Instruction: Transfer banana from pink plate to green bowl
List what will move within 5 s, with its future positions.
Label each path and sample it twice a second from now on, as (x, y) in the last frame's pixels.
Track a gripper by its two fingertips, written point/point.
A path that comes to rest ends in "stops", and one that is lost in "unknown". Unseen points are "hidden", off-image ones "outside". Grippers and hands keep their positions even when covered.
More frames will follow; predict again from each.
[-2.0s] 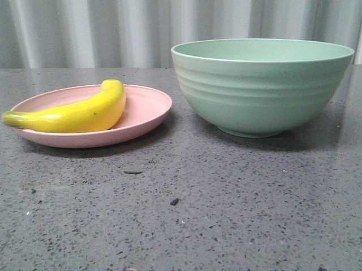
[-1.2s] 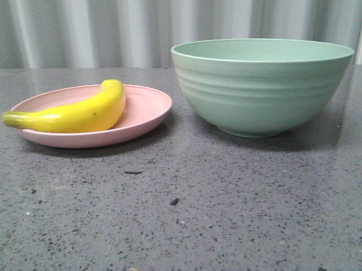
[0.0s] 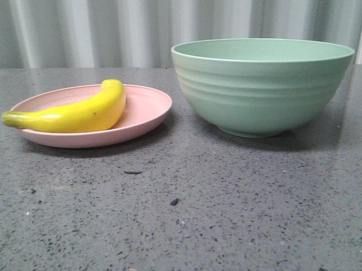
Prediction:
yellow banana: (78, 113) (78, 113) (78, 113) (78, 113) (78, 113) (78, 113) (78, 113) (80, 100) (85, 61) (102, 18) (204, 34)
black robot gripper: outside outside outside outside outside outside (100, 109)/(83, 96) (109, 113)/(91, 97) (119, 74)/(99, 58) (144, 31)/(120, 15) (267, 51)/(230, 27)

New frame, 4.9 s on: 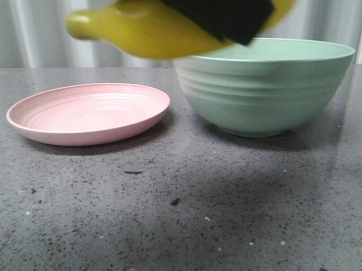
yellow banana: (189, 25) (260, 72) (260, 43) (260, 14) (268, 24) (282, 60) (287, 75) stops
black robot gripper: (251, 40)/(215, 18) (334, 96)/(291, 63) outside outside outside outside outside outside outside outside outside

